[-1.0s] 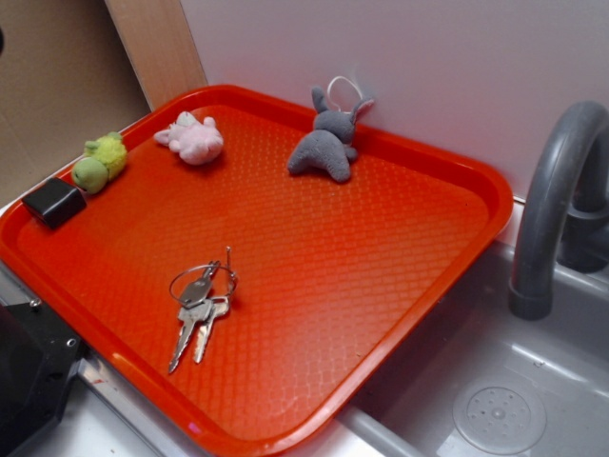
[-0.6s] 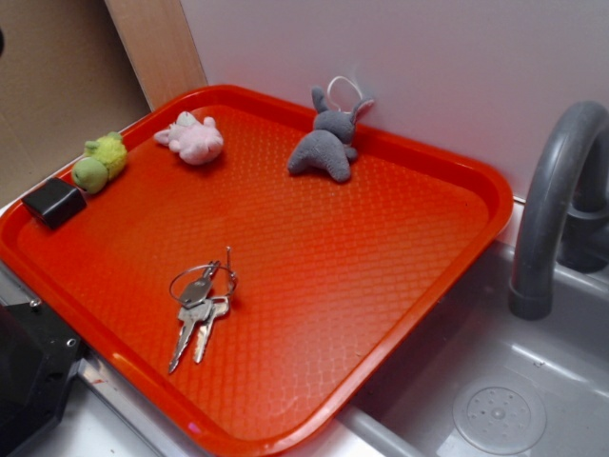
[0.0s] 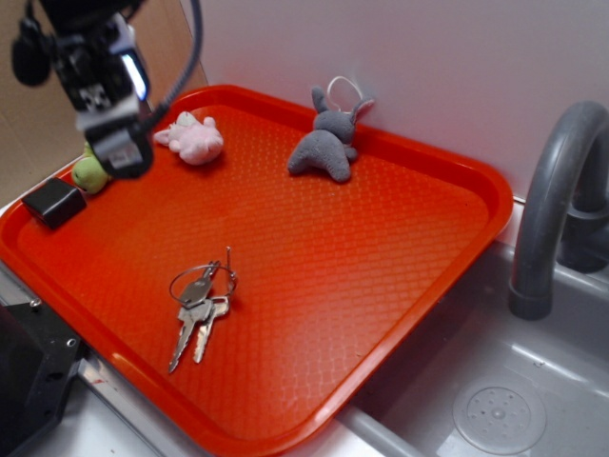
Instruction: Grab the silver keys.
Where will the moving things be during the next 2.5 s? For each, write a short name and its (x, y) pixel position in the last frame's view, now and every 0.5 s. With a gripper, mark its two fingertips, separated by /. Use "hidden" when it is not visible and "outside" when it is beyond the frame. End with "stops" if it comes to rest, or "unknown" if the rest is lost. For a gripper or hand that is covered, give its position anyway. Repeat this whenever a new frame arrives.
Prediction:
silver keys on a ring: (202, 307) (202, 307) (202, 307) (202, 307) (202, 307) (135, 192)
robot's right gripper: (137, 99)/(137, 152) (163, 220)/(157, 286) (202, 257)/(192, 326) (210, 266)/(203, 316) (211, 288)/(208, 309) (141, 175)/(141, 189)

